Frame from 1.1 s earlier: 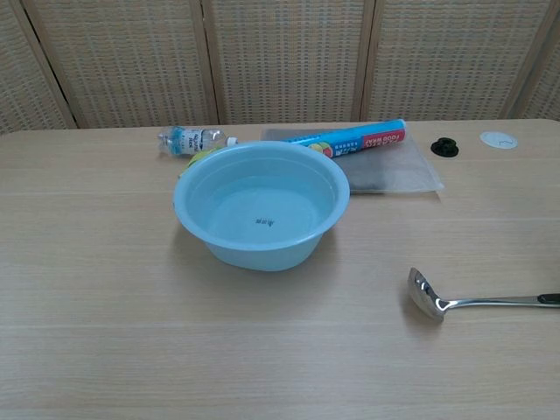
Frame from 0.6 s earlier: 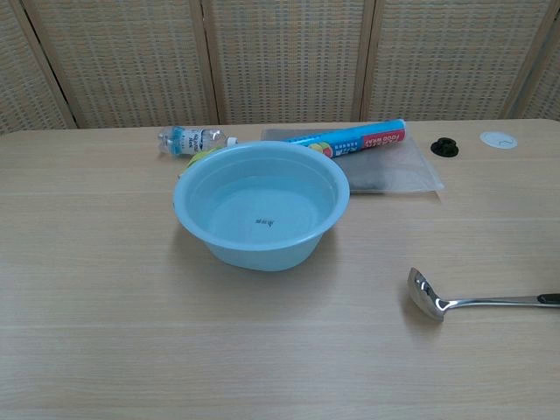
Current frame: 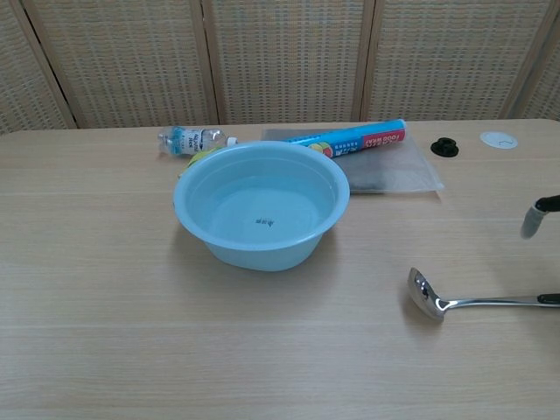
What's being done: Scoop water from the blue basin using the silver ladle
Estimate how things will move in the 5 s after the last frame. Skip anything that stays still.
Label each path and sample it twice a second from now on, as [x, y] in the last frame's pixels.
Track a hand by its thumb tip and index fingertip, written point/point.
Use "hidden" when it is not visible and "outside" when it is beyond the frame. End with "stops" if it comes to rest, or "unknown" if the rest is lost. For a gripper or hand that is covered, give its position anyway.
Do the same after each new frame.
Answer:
silver ladle: [495, 301] [495, 301] [500, 299] [500, 299] [500, 299] [503, 304] [507, 308] [509, 292] [516, 242] [510, 184] [463, 128]
five-fingered robot hand: [558, 262]/[526, 235] [545, 300]/[531, 279] [552, 302]/[538, 282] [555, 305]/[541, 287] [554, 310]/[539, 293] [554, 313]/[542, 297] [557, 312]/[553, 298] [558, 311]/[558, 296] outside outside [534, 101]/[521, 90]

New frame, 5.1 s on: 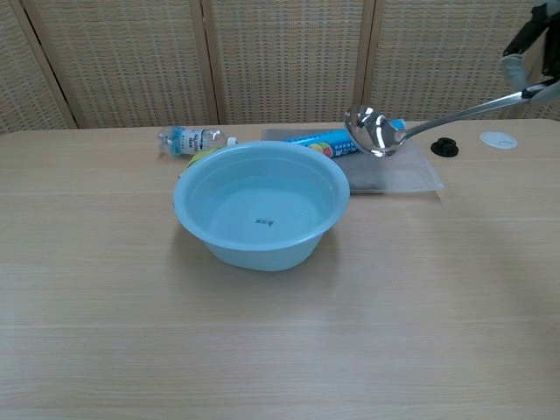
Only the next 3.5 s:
silver ladle: [453, 117] [337, 146] [315, 172] [316, 151] [333, 178] [339, 190] [343, 169] [345, 150]
five-fingered robot hand: [534, 101]/[521, 90] [392, 128]/[380, 121] [357, 155]/[346, 149] [355, 133]/[346, 124] [372, 154]/[361, 146] [379, 176]/[369, 165] [379, 153]/[371, 142] [382, 133]/[375, 123]

